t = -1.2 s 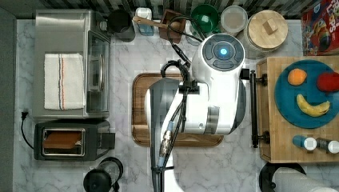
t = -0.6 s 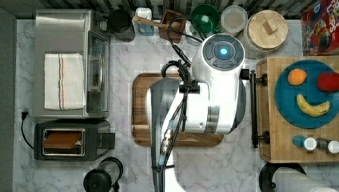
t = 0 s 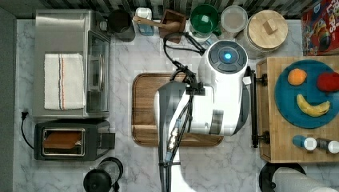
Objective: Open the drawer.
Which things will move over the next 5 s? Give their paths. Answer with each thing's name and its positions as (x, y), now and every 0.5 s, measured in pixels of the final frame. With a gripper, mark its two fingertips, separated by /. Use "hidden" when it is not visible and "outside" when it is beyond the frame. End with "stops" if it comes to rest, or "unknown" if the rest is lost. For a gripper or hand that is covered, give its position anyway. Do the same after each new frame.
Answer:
wooden drawer with black handle: (290, 110) (290, 110) (290, 110) (290, 110) (290, 110) (290, 110) (290, 110) (284, 110) (272, 110) (254, 110) (245, 110)
gripper: (216, 101)/(194, 88) (239, 98)/(213, 92) (263, 105)/(237, 101) (273, 100)/(248, 98) (266, 101)/(242, 100) (259, 106)/(237, 106) (259, 109)/(238, 107) (254, 102)/(233, 100) (237, 101)/(216, 98) (215, 101)/(194, 99) (204, 101)/(183, 99)

